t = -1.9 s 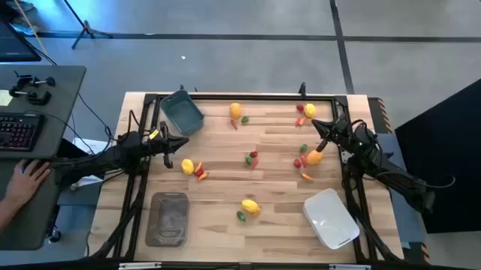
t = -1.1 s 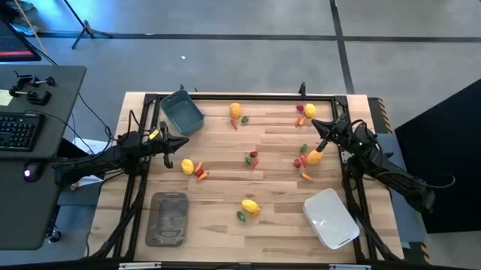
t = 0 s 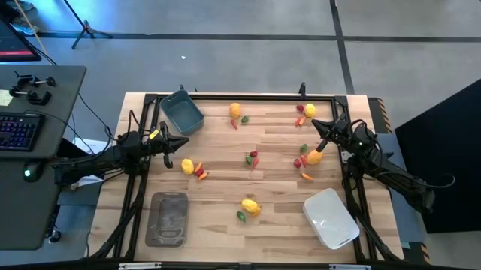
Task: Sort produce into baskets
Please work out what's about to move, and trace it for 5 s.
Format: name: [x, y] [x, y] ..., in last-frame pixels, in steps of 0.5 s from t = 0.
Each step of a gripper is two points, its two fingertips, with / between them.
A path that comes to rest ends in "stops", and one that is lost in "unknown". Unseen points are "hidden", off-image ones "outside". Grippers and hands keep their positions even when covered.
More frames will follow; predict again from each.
robot's right gripper: [312, 121]/[312, 121] [312, 121]/[312, 121] [312, 120]/[312, 120] [314, 117]/[314, 117] [308, 117]/[311, 116] [301, 120]/[309, 121] [301, 120]/[309, 123] [302, 122]/[309, 124] [301, 124]/[304, 125] stops

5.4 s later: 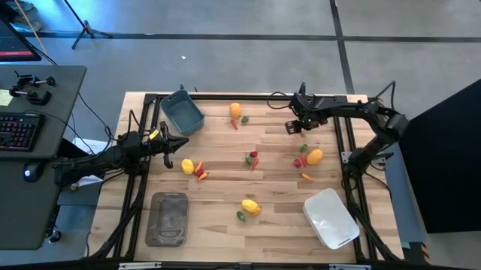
robot's right gripper: [297, 130]/[305, 128] [298, 133]/[303, 131] [300, 131]/[300, 131] [307, 141]/[307, 141] [320, 172]/[321, 172] [329, 194]/[329, 194] [316, 208]/[316, 208] [318, 213]/[322, 210] [323, 212]/[328, 206] [308, 184]/[313, 178] [302, 177]/[306, 170]

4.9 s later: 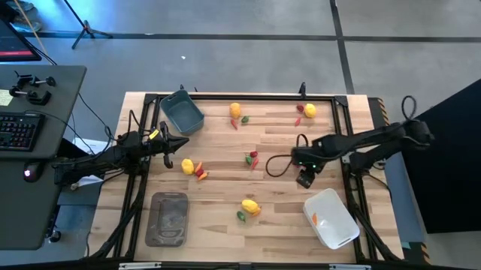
red chili pepper: [255, 164] [255, 164] [255, 164] hidden hidden hidden hidden hidden [329, 213] [322, 229] [320, 228]
red strawberry: [297, 163] hidden hidden [283, 161] stops
robot's right gripper: [304, 177]/[308, 170] [298, 170]/[304, 165] [266, 164]/[273, 162] [253, 162]/[261, 161] [257, 162]/[262, 161] [257, 166]/[258, 165] [292, 176]/[293, 176] [319, 191]/[319, 191] [326, 210]/[326, 210] [315, 205]/[321, 201] [308, 177]/[313, 171]

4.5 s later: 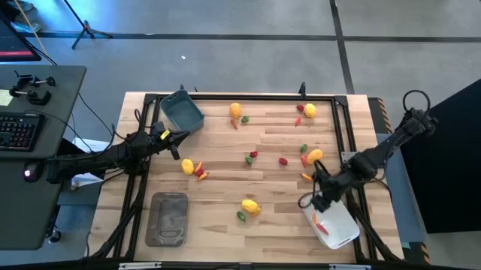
small orange carrot: [307, 177] hidden hidden hidden hidden hidden hidden hidden hidden hidden [320, 212]
small orange carrot: [198, 167] [198, 167] [198, 167] [198, 167] [198, 167] [198, 167] [198, 167] hidden hidden hidden [225, 145]
robot's left gripper: [189, 132]/[189, 132] [189, 132]/[189, 132] [189, 132]/[189, 132] [190, 137]/[190, 137] [191, 141]/[191, 141] [202, 150]/[202, 150] [202, 156]/[203, 156] [198, 163]/[200, 165] [198, 163]/[200, 166] [200, 163]/[201, 163] [222, 149]/[222, 149]
robot's right gripper: [315, 205]/[321, 201] [308, 177]/[313, 171] [305, 176]/[309, 169] [306, 178]/[306, 177] [304, 184]/[304, 184] [323, 210]/[323, 210] [325, 211]/[326, 210] [326, 214]/[331, 211] [325, 214]/[331, 210] [324, 214]/[330, 210] [310, 210]/[314, 206]

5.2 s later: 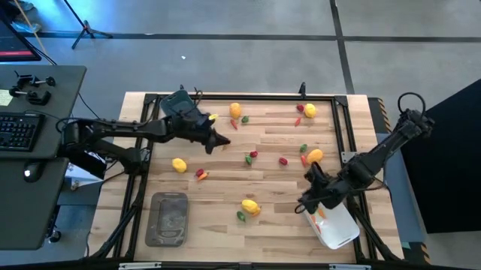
small orange carrot: [225, 145] [235, 136] [238, 134] [241, 132] [242, 131] [244, 130] hidden hidden hidden hidden hidden
robot's left gripper: [230, 142]/[230, 142] [237, 130]/[237, 130] [241, 122]/[241, 122] [242, 127]/[242, 127] [243, 127]/[243, 127] [244, 125]/[243, 127] [244, 127]/[243, 130] stops
robot's right gripper: [297, 198]/[301, 193] [267, 161]/[270, 155] [256, 143]/[259, 136] [244, 141]/[247, 133] [241, 137]/[242, 134] [242, 136]/[242, 136] [270, 159]/[270, 159] [318, 204]/[318, 203] [329, 208]/[329, 208] [330, 203]/[330, 203] [331, 209]/[332, 208]

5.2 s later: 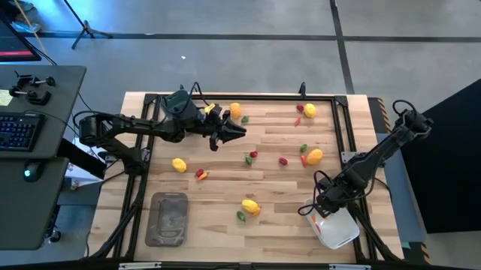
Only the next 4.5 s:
robot's left gripper: [246, 131]/[245, 134] [242, 133]/[242, 133] [235, 136]/[235, 136] stops
robot's right gripper: [331, 211]/[335, 209] [314, 203]/[319, 199] [298, 166]/[304, 164] [298, 162]/[305, 159] [298, 159]/[305, 156] [301, 163]/[308, 160] [300, 163]/[304, 161] [295, 164]/[295, 163] [274, 170]/[274, 170] [293, 187]/[293, 186]

